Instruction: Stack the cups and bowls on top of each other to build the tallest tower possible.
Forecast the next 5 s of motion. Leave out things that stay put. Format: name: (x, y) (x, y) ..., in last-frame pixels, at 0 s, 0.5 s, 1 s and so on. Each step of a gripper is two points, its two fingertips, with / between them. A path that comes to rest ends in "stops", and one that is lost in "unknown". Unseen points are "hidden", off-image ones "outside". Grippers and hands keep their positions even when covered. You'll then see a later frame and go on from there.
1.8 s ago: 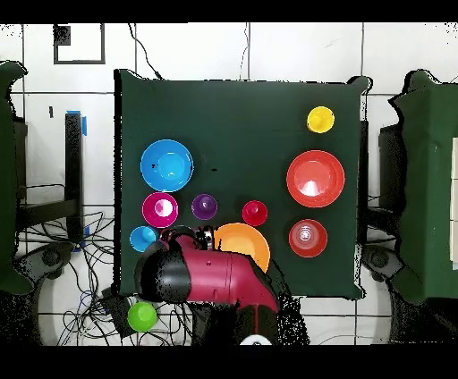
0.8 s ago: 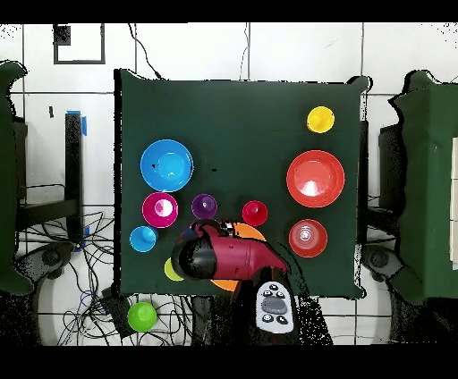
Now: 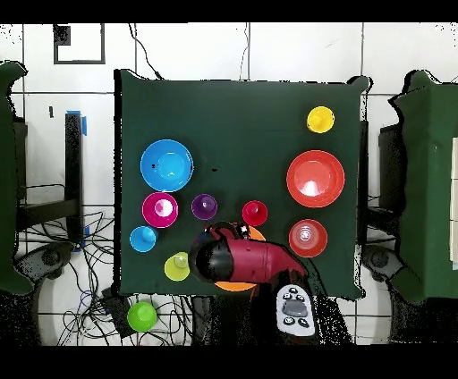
gripper: (226, 224)/(240, 223) (229, 223)/(243, 222) (233, 215)/(247, 213) (243, 213)/(256, 211) (245, 212)/(258, 210) (244, 211)/(258, 210) (241, 209)/(254, 207) (238, 207)/(252, 206) (238, 206)/(251, 204) (239, 207)/(252, 205) (238, 210)/(252, 208)

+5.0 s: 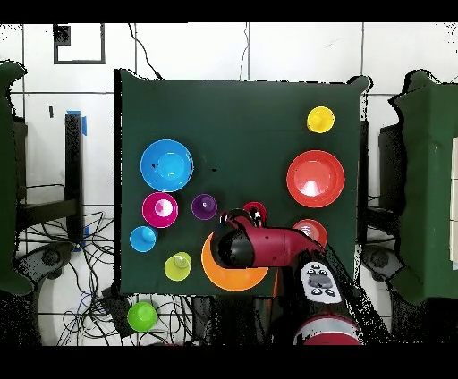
small red cup: (255, 215) (254, 215) (254, 215) (251, 217) (253, 219) (256, 219) (257, 218) (261, 209) (265, 194) (265, 177) (257, 165)
large orange bowl: (235, 257) (235, 257) (235, 258) (235, 262) (234, 268) stops
gripper: (238, 210)/(252, 208) (235, 217)/(248, 215) (234, 219)/(247, 217) (234, 221)/(246, 219) (244, 221)/(244, 221) (244, 221)/(244, 221) (245, 219)/(245, 219) (249, 210)/(249, 210) (253, 194)/(253, 194) (255, 176)/(255, 176) (244, 164)/(244, 164)

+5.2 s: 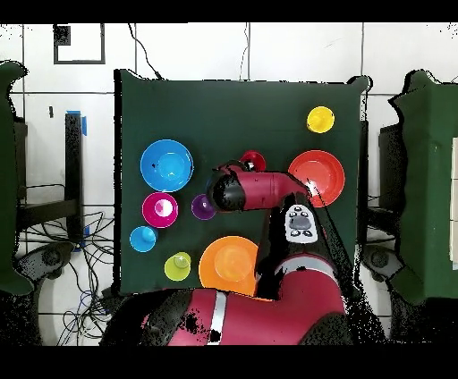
small red cup: (253, 162) (250, 157) hidden hidden hidden hidden hidden (255, 125) (256, 117) stops
gripper: (241, 163)/(241, 163) (241, 157)/(241, 157) (244, 147)/(244, 147) (244, 140)/(244, 140) (243, 139)/(243, 139) (242, 139)/(242, 139) (241, 137)/(241, 137) (241, 127)/(241, 127) (244, 117)/(244, 117) stops

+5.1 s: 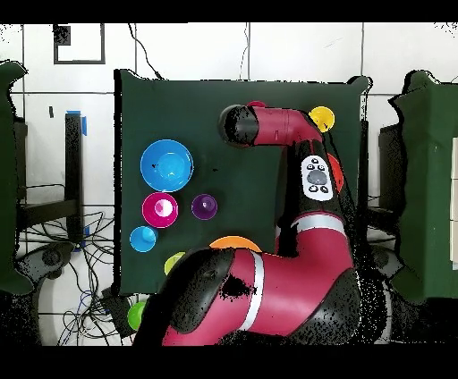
gripper: (244, 116)/(244, 116) (244, 119)/(244, 119) (243, 116)/(248, 116) (240, 116)/(253, 115) (240, 114)/(254, 113) (244, 111)/(258, 109) (250, 102)/(265, 100) (264, 100)/(279, 99) (278, 109)/(293, 109) (284, 115)/(299, 115) (286, 115)/(300, 114)

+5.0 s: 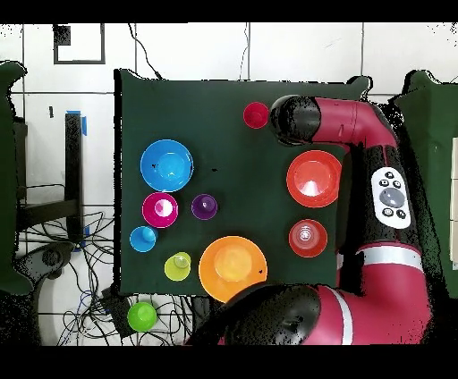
gripper: (285, 115)/(300, 114) (286, 118)/(300, 116) (289, 122)/(303, 120) (291, 123)/(305, 121) (289, 121)/(303, 118) (285, 118)/(299, 115) (289, 118)/(303, 116) (296, 118)/(310, 116) (293, 116)/(307, 113) (292, 116)/(305, 113) (295, 117)/(309, 114)

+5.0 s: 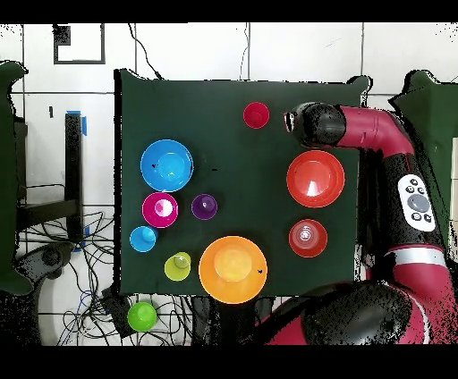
small red cup: (256, 115) (256, 115) (256, 115) (256, 115) (256, 115) (256, 115) (256, 115) (256, 115) (255, 115) (250, 114) (246, 112)
yellow cup: hidden hidden (321, 119) (319, 123) (315, 130) (315, 131) (315, 129) (312, 129) hidden hidden hidden
gripper: (294, 117)/(308, 113) (304, 120)/(318, 117) (305, 124)/(319, 121) (299, 132)/(312, 130) (296, 140)/(309, 138) (311, 132)/(311, 132) (310, 132)/(310, 132) (303, 133)/(303, 133) (278, 130)/(278, 130) (260, 125)/(260, 125) (261, 122)/(261, 122)

